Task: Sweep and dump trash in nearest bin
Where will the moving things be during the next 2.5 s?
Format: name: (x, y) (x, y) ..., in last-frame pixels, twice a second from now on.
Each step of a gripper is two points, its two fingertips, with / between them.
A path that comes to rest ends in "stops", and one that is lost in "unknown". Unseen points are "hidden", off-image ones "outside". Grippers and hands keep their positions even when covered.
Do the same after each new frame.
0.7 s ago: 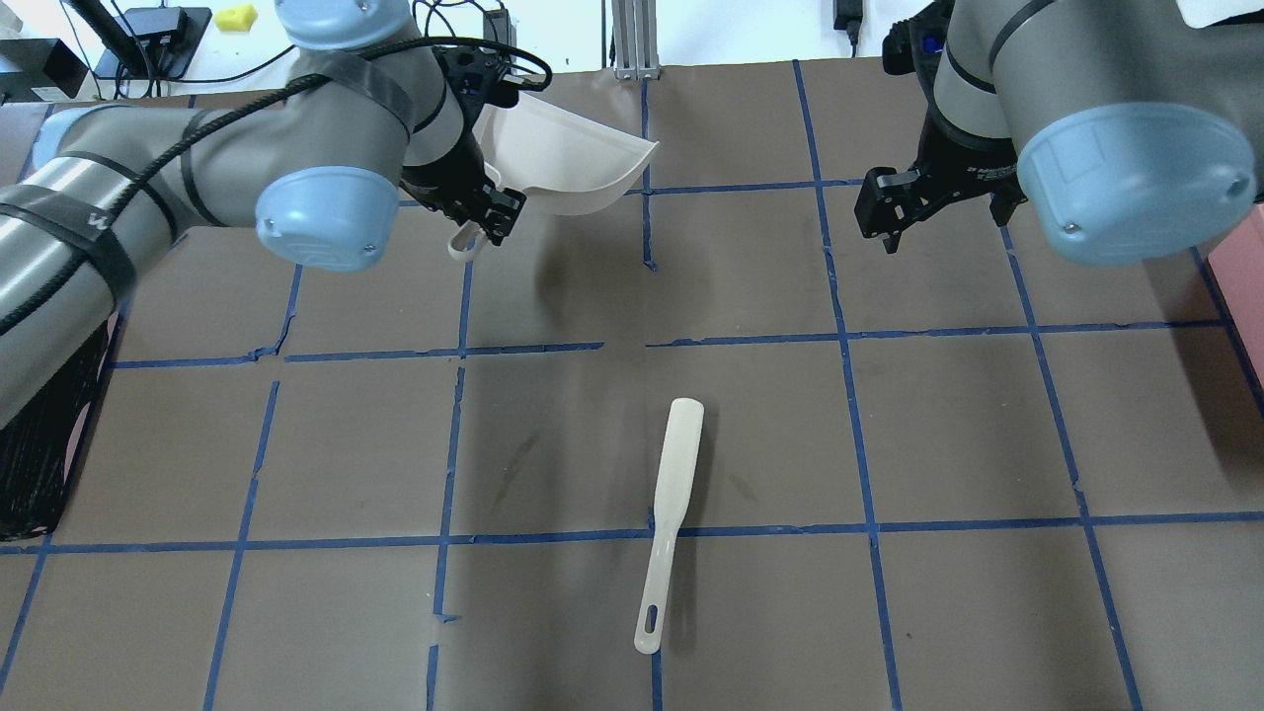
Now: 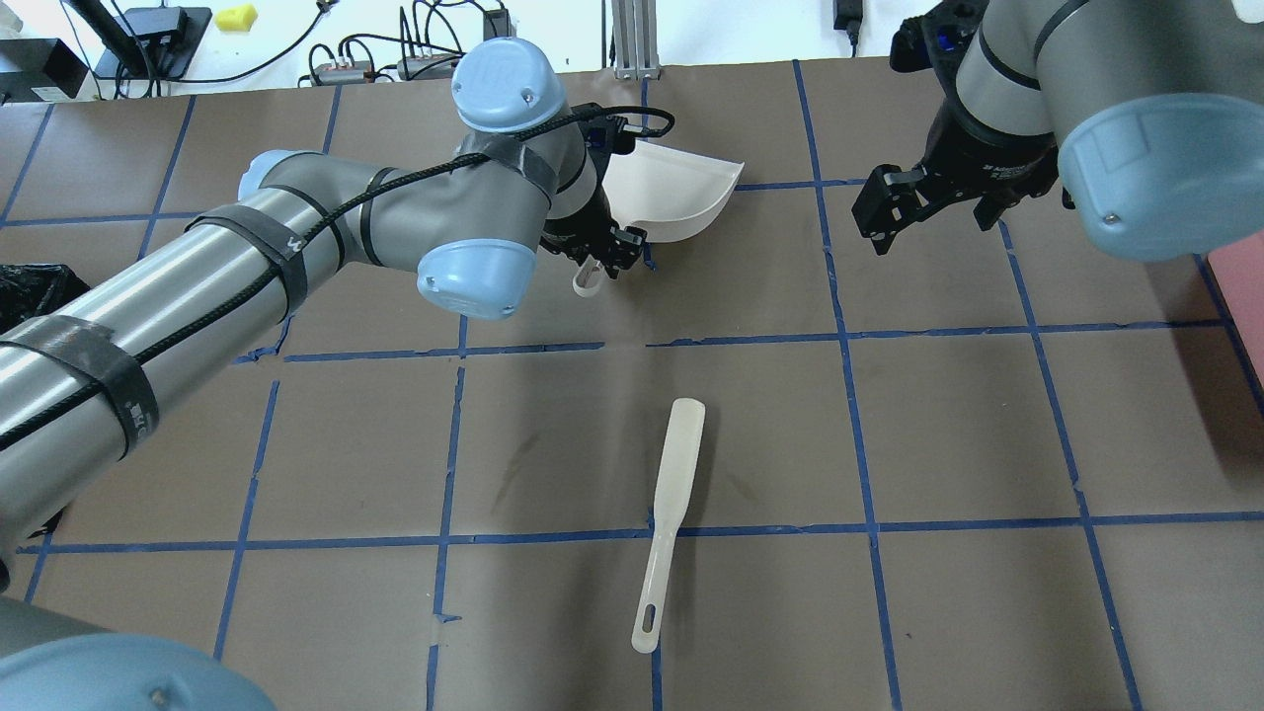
white dustpan: (658, 201) (652, 229) (648, 235) stops
robot's left gripper: (594, 270)/(618, 275) (611, 304)/(635, 308) (613, 308)/(639, 310) (578, 284)/(650, 288) (472, 257)/(554, 257) (339, 214)/(435, 216)

